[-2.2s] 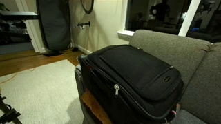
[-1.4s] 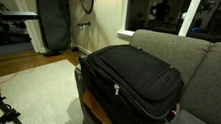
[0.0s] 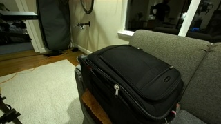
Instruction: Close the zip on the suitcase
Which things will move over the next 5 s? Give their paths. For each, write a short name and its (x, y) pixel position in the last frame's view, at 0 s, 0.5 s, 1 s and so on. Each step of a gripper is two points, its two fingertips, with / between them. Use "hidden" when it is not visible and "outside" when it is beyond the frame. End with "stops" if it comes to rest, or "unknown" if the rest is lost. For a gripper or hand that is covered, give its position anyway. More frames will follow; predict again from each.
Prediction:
black robot gripper: outside outside outside outside (93, 14)/(84, 17) (94, 21)/(85, 22) (90, 35)/(83, 31) (84, 51)/(79, 42) (78, 61)/(76, 51) (74, 70)/(73, 58) (74, 77)/(72, 65)

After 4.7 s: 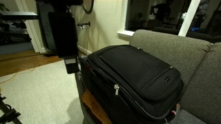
black robot gripper: (73, 73)/(71, 60) (74, 79)/(72, 67) (75, 80)/(73, 69) (80, 80)/(77, 69) (85, 80)/(80, 69) (88, 81)/(81, 70) (91, 82)/(82, 71) (93, 90)/(84, 77) (101, 95)/(89, 82) (110, 97)/(96, 86) (118, 99)/(105, 90)

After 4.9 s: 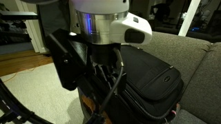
black robot gripper: (118, 99)/(105, 89) (121, 103)/(108, 93) (124, 107)/(112, 97) (123, 107)/(112, 97) (119, 107)/(110, 96) (121, 106)/(113, 96) (125, 104)/(118, 95) (125, 102)/(120, 96) (124, 101)/(121, 97) (123, 100)/(121, 97) (122, 99)/(121, 97)

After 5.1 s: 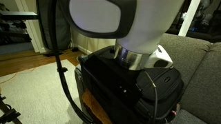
black robot gripper: (122, 99)/(121, 97) (120, 97)/(119, 96) (117, 95)/(115, 94) (112, 93)/(111, 91) (107, 90)/(105, 89) (98, 86)/(97, 85) (100, 87)/(95, 83) (105, 91)/(96, 84) (107, 94)/(96, 85) (108, 95)/(96, 85) (107, 96)/(96, 86)

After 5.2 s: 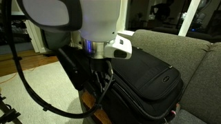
black robot gripper: (107, 96)/(96, 86) (109, 97)/(99, 87) (110, 99)/(101, 90) (110, 99)/(104, 93) (110, 98)/(107, 95) (110, 96)/(109, 95) (110, 96)/(109, 94) (110, 95)/(109, 93) (110, 94)/(109, 92) (110, 92)/(109, 91) (109, 90)/(108, 89)

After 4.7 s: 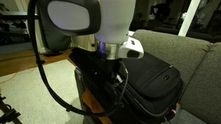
silver zipper pull: hidden hidden hidden hidden hidden hidden (98, 73) (96, 73) (95, 71) (93, 70) (91, 69)
black robot gripper: (110, 91)/(108, 90) (109, 90)/(108, 88) (108, 88)/(107, 87) (106, 86)/(105, 85) (105, 84)/(103, 83) (102, 81)/(101, 80) (97, 78)/(96, 76) (95, 76)/(94, 75) (94, 75)/(92, 73) (91, 73)/(90, 72) (89, 72)/(88, 70)

